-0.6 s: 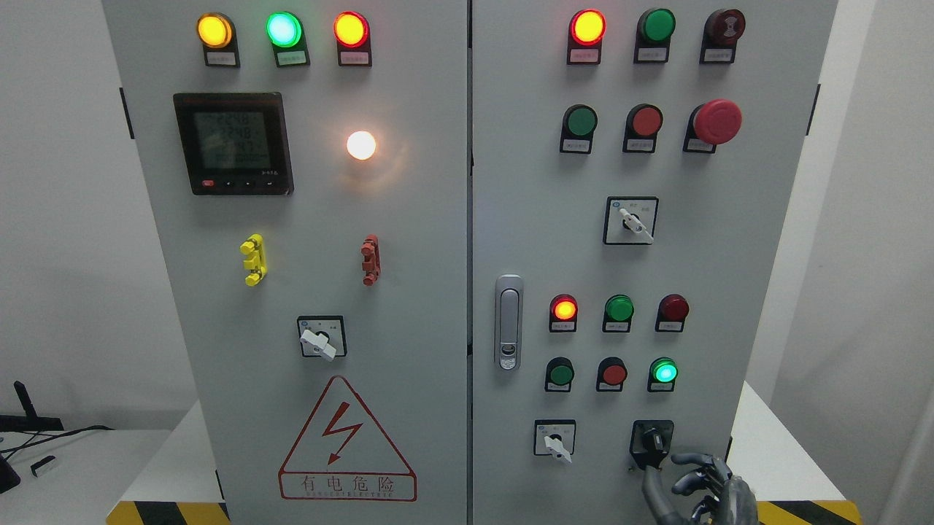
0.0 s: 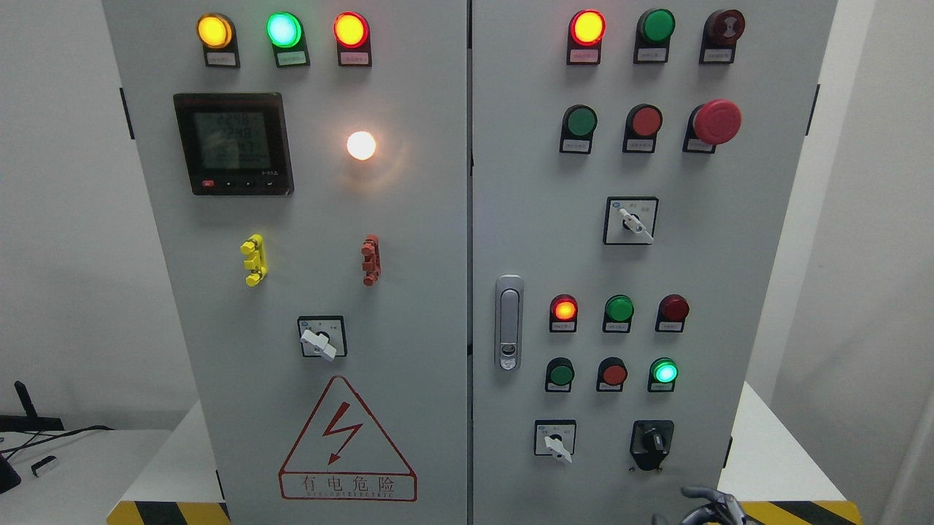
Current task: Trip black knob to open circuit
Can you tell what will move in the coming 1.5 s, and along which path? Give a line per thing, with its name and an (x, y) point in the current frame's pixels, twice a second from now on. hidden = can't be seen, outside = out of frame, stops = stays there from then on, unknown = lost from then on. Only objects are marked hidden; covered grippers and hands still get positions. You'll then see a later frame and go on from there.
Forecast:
robot's right hand: (663, 503) outside outside outside

